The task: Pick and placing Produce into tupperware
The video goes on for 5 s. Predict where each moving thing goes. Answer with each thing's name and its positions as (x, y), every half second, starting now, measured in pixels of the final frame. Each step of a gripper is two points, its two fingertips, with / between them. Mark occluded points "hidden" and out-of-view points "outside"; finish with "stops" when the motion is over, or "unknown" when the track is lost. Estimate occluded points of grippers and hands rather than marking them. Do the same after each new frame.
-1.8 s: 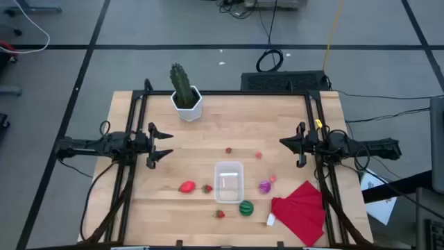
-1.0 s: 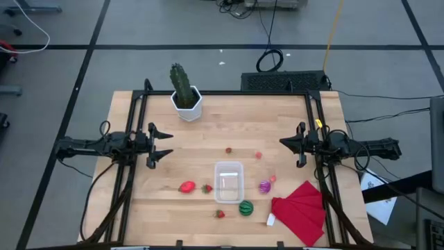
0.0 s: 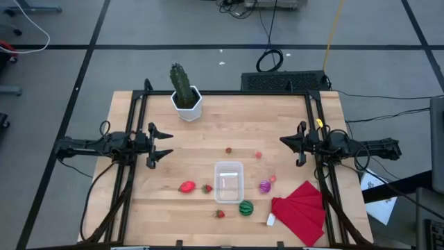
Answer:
robot's left gripper: (173, 137)/(173, 151) (172, 132)/(174, 145) (166, 133)/(164, 145) (185, 162)/(187, 174) (189, 180)/(192, 190) (176, 177)/(182, 188) (180, 183)/(186, 193) (182, 181)/(187, 193) (183, 179)/(188, 191) (183, 182)/(188, 194) (187, 184)/(192, 195)
robot's right gripper: (278, 141)/(278, 141) (308, 123)/(308, 123) (313, 120)/(313, 120) (316, 116)/(316, 116) (313, 117)/(313, 117) (312, 117)/(312, 117) (308, 119)/(308, 119) stops

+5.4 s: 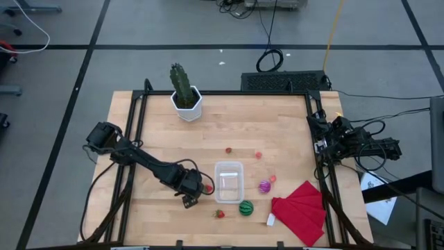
red oval toy fruit: hidden hidden hidden (198, 177) (209, 175) (223, 173) (228, 175) (229, 176) stops
robot's left gripper: (188, 184)/(193, 195) (190, 184)/(194, 194) (192, 185)/(197, 194) (191, 180)/(196, 189) (210, 165)/(213, 175) (224, 171)/(227, 182) (228, 173)/(233, 183) stops
robot's right gripper: (307, 117)/(307, 117) (307, 117)/(307, 117) (307, 117)/(307, 117) (306, 118)/(306, 118) (303, 119)/(303, 119) (303, 119)/(303, 119) (301, 120)/(301, 120) stops

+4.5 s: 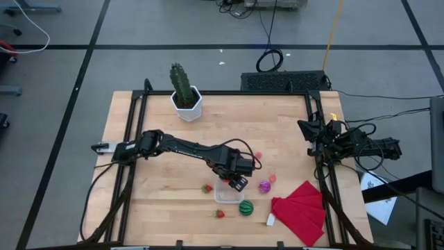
robot's left gripper: (224, 175)/(232, 182) (225, 175)/(234, 181) (226, 174)/(234, 181) (224, 173)/(236, 182) (206, 166)/(220, 175) (194, 183)/(201, 198) (197, 184)/(198, 200) (209, 186)/(211, 202) stops

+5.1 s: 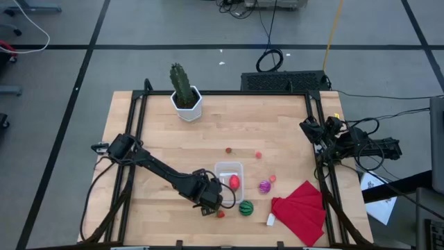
robot's left gripper: (209, 185)/(212, 199) (207, 188)/(211, 203) (208, 187)/(211, 201) (207, 187)/(211, 201) (206, 188)/(210, 202) (205, 187)/(210, 202) (206, 190)/(209, 199) (206, 191)/(209, 198) (204, 189)/(207, 196) (202, 186)/(206, 192) (225, 178)/(228, 185)

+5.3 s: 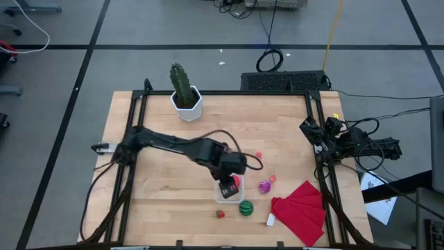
robot's left gripper: (227, 178)/(230, 185) (225, 180)/(229, 187) (227, 179)/(232, 185) (222, 178)/(228, 183) (222, 178)/(228, 183) (223, 177)/(228, 182) (223, 177)/(228, 182) (222, 176)/(229, 183) (224, 171)/(233, 179) (195, 164)/(207, 171) (177, 180)/(189, 185)
robot's right gripper: (300, 126)/(300, 126) (300, 126)/(300, 126) (300, 126)/(300, 126) (300, 126)/(300, 126) (300, 127)/(300, 127) (300, 130)/(300, 130) (300, 130)/(300, 130) (300, 130)/(300, 130) (300, 130)/(300, 130) (292, 135)/(292, 135) (287, 135)/(287, 135)

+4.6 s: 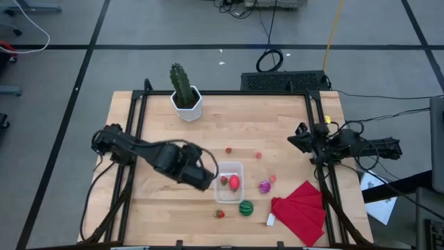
robot's left gripper: (190, 167)/(202, 174) (176, 181)/(189, 185) (176, 181)/(189, 185) (177, 181)/(190, 185) (178, 180)/(191, 183) (183, 178)/(196, 182) (185, 179)/(197, 183) stops
robot's right gripper: (288, 138)/(288, 138) (282, 135)/(282, 135) (256, 140)/(256, 140) (253, 142)/(253, 142) (251, 146)/(251, 146) (241, 144)/(241, 144) (236, 148)/(236, 148) (237, 147)/(237, 147) (236, 151)/(236, 151) (235, 149)/(234, 145) (237, 152)/(233, 144)

